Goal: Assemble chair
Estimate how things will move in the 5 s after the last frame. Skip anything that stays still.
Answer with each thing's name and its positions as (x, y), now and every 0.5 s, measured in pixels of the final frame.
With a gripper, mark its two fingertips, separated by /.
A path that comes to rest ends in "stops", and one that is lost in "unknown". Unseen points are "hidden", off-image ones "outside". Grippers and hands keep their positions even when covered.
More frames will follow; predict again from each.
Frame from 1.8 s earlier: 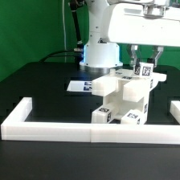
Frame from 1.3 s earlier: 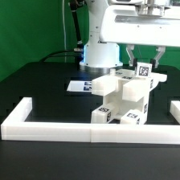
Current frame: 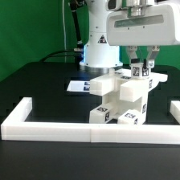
gripper: (137, 67)/(147, 67) (138, 67)/(146, 67) (134, 66)/(158, 67) (129, 66)/(159, 67) (126, 66)/(156, 66) (130, 66)/(149, 66) (133, 66)/(147, 66) (134, 66)/(147, 66) (131, 65)/(152, 67) (125, 65)/(156, 66) (122, 65)/(151, 66)

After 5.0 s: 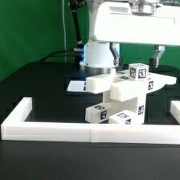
white cube nut with tags: (139, 72) (138, 72) (133, 72) (130, 73) (130, 73) (130, 73) (130, 73) (128, 73) (126, 73) stops
white chair assembly: (126, 95) (126, 95) (124, 95) (122, 95) stops
gripper: (122, 65)/(151, 66) (126, 65)/(147, 66) (137, 65)/(137, 65) (136, 65)/(138, 65) (114, 63)/(139, 64) (110, 68)/(140, 69) (115, 70)/(139, 71) (120, 71)/(134, 71) (121, 70)/(134, 72) (123, 70)/(135, 72) (118, 70)/(146, 73)

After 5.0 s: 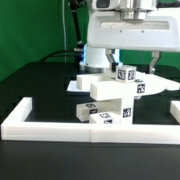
gripper: (118, 70)/(146, 73) (114, 71)/(145, 73) (113, 70)/(141, 71) (113, 70)/(135, 71) (119, 71)/(129, 71) (118, 71)/(131, 71) (118, 70)/(132, 72) (122, 70)/(133, 71) (121, 70)/(136, 72) (113, 65)/(141, 66) (111, 62)/(143, 61)

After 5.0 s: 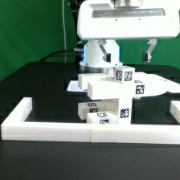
gripper: (111, 62)/(143, 61) (111, 62)/(142, 63) (100, 60)/(130, 60) (105, 61)/(134, 59) (105, 64)/(134, 63) (110, 70)/(138, 68) (115, 72)/(133, 70) (118, 71)/(131, 70) (117, 71)/(131, 71) (118, 70)/(131, 71) (120, 70)/(131, 72)

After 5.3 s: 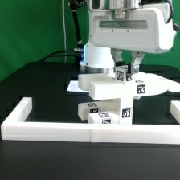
gripper: (122, 70)/(131, 72) (114, 69)/(140, 73) (111, 70)/(142, 72) (111, 71)/(141, 70) (110, 71)/(137, 69) (117, 71)/(129, 70) (116, 71)/(130, 71) (117, 70)/(130, 71) (118, 70)/(130, 71) (120, 70)/(130, 72) (119, 69)/(136, 73)

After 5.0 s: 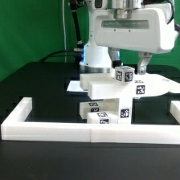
white chair assembly: (123, 95) (123, 95) (123, 95) (123, 95) (123, 95) (124, 95) (128, 95) stops
gripper: (119, 69)/(136, 73) (114, 70)/(143, 72) (111, 70)/(143, 72) (111, 71)/(142, 71) (115, 71)/(135, 71) (118, 71)/(131, 71) (118, 71)/(132, 71) (111, 69)/(138, 71) (113, 54)/(144, 54) (113, 54)/(144, 54) (122, 51)/(151, 50)

